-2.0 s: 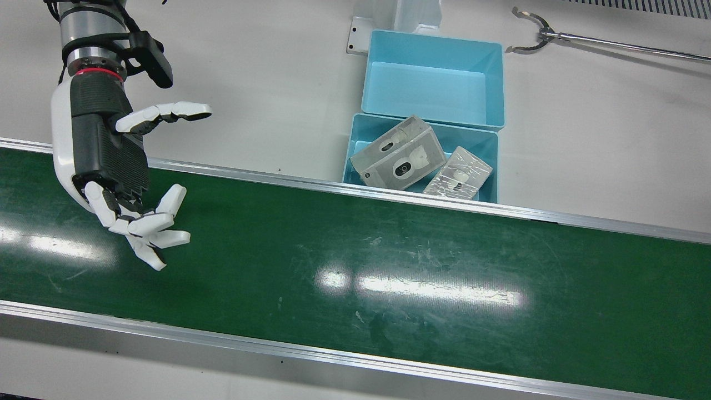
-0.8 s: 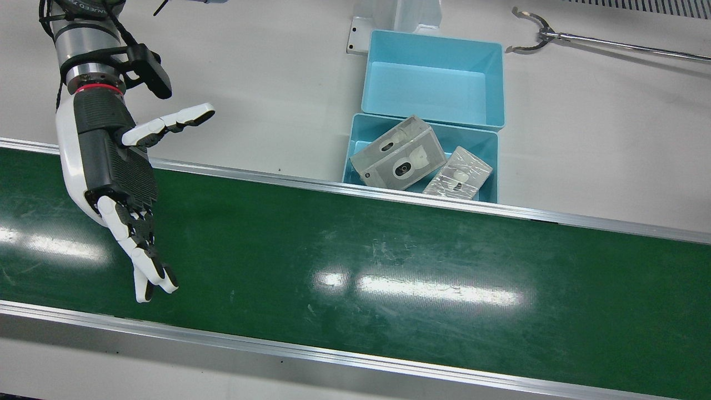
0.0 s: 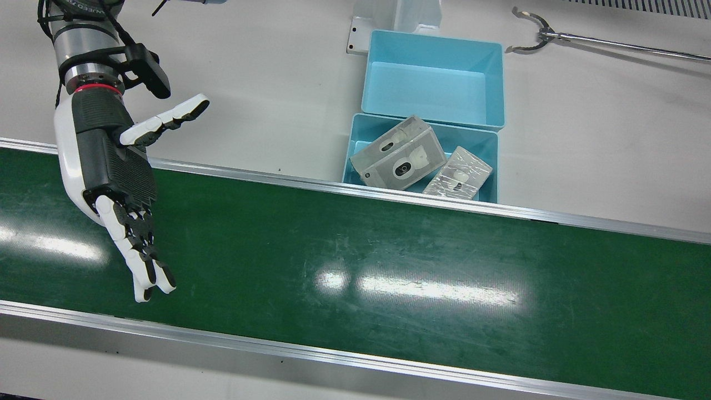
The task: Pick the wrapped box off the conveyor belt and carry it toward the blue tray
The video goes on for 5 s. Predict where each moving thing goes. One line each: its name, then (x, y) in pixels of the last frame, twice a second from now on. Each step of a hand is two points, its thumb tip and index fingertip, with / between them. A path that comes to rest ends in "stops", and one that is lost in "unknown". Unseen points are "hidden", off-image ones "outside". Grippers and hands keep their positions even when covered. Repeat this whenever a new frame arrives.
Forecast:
large wrapped box: hidden hidden hidden (706, 298) (703, 296) (696, 290) (685, 282) (669, 279) (652, 275) (631, 272) (607, 268)
five-fingered robot hand: (208, 100)/(172, 289) (209, 100)/(169, 285) (209, 101)/(165, 282) (210, 102)/(163, 279) (213, 105)/(168, 280) (230, 129)/(194, 283) (245, 154)/(220, 288) (240, 147)/(215, 292) (236, 140)/(210, 297) (238, 140)/(213, 297) (241, 142)/(218, 295)

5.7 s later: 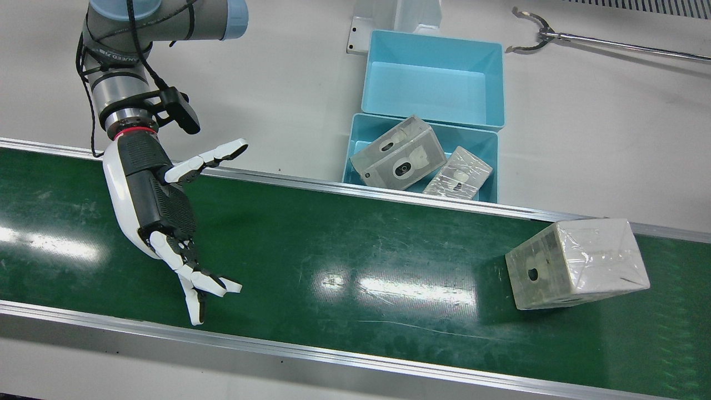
large wrapped box: (577, 263) (553, 260) (529, 257) (495, 252) (465, 247) (433, 243) (409, 239) (385, 236) (357, 232) (328, 228) (299, 224)
five-fingered robot hand: (247, 144)/(224, 293) (249, 147)/(227, 294) (252, 150)/(230, 294) (251, 152)/(231, 304) (261, 164)/(234, 304) (264, 160)/(240, 302) (266, 160)/(243, 301) (269, 161)/(246, 300) (273, 162)/(252, 298) (277, 162)/(258, 297) (281, 167)/(267, 292)

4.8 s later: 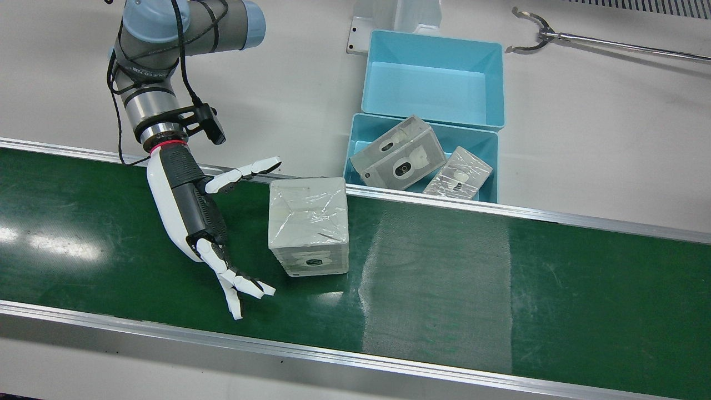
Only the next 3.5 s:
large wrapped box: (310, 226) (277, 221) (271, 217) (281, 208) (353, 164) (426, 120) (456, 138) (469, 153)
five-fingered robot hand: (280, 162)/(262, 296) (283, 178)/(276, 286) (283, 184)/(284, 270) (290, 181)/(296, 249) (356, 132)/(358, 209) (422, 83)/(420, 169) (426, 65)/(434, 185) (422, 57)/(437, 199)

